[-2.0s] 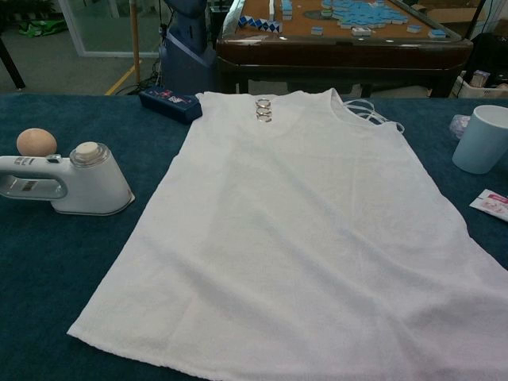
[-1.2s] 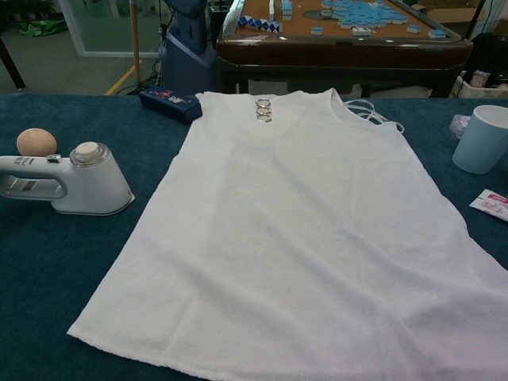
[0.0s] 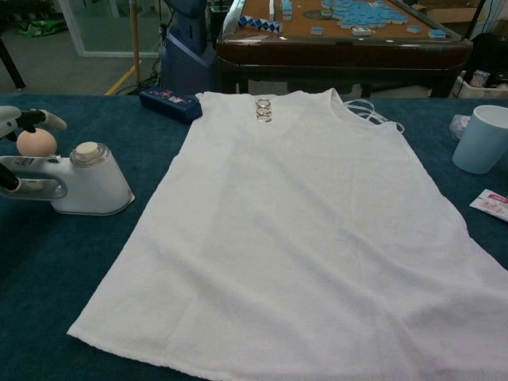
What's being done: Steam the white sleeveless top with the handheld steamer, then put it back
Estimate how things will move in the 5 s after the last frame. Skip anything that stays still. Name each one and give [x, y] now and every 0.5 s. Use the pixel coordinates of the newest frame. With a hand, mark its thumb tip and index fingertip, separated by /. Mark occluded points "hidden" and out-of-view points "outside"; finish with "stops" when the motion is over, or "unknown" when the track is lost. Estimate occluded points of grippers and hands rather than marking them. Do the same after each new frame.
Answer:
white handheld steamer: [70, 181] [70, 180] [69, 180] [72, 180] [77, 171] [91, 147] [139, 155] [187, 177] [215, 193] [226, 202] [235, 212]
left robot hand: [43, 187]/[67, 127] [40, 181]/[58, 141] [48, 182]/[58, 146] [57, 183]/[62, 155] [65, 175]/[65, 148] [80, 153]/[80, 124] [127, 159]/[129, 127] [175, 176]/[179, 143] [207, 189]/[209, 159] [218, 197]/[220, 168] [225, 205]/[228, 176]
right robot hand: outside outside outside outside outside outside [479, 259]/[420, 177] [421, 322]/[339, 244] [393, 355]/[315, 275] [387, 363]/[313, 285] [393, 374]/[316, 296]

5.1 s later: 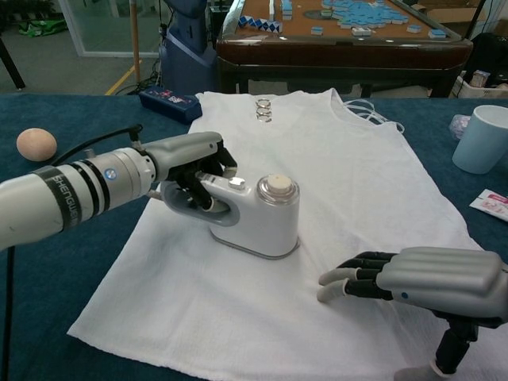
white handheld steamer: [237, 214] [212, 186] [177, 180] [225, 203] [241, 206] [221, 187] [190, 170] [159, 165] [132, 196] [137, 224] [113, 201]
left robot hand: [227, 207]/[229, 178] [206, 183]/[202, 156] [171, 177]/[171, 151] [215, 199]/[218, 169] [233, 202]/[234, 173] [214, 184]/[214, 157] [185, 169]/[183, 142] [154, 166]/[152, 138] [122, 197]/[122, 166] [126, 223]/[129, 192] [104, 202]/[105, 172]
right robot hand: [394, 376]/[317, 298] [394, 376]/[317, 298] [392, 377]/[315, 298] [392, 376]/[316, 297] [394, 376]/[318, 296] [396, 377]/[318, 298] [397, 379]/[319, 300] [400, 379]/[320, 303] [403, 379]/[320, 305] [412, 379]/[325, 307] [409, 379]/[324, 304]

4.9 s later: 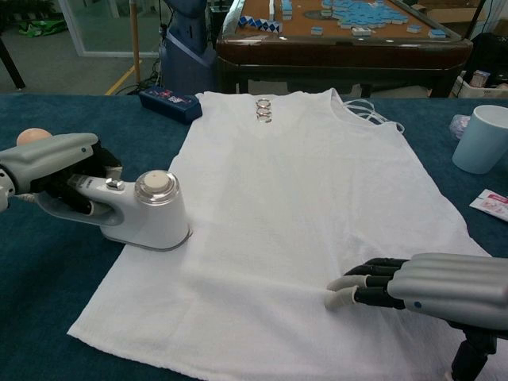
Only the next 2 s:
white handheld steamer: [121, 210] [84, 169] [58, 160] [58, 177] [58, 185]
left robot hand: [110, 209]/[113, 179] [77, 173]/[75, 144] [48, 165]/[46, 139] [48, 182]/[52, 154] [49, 198]/[60, 147]
right robot hand: [410, 379]/[325, 306] [402, 378]/[321, 292] [418, 295]/[341, 196] [457, 239]/[385, 137] [482, 204]/[415, 100]

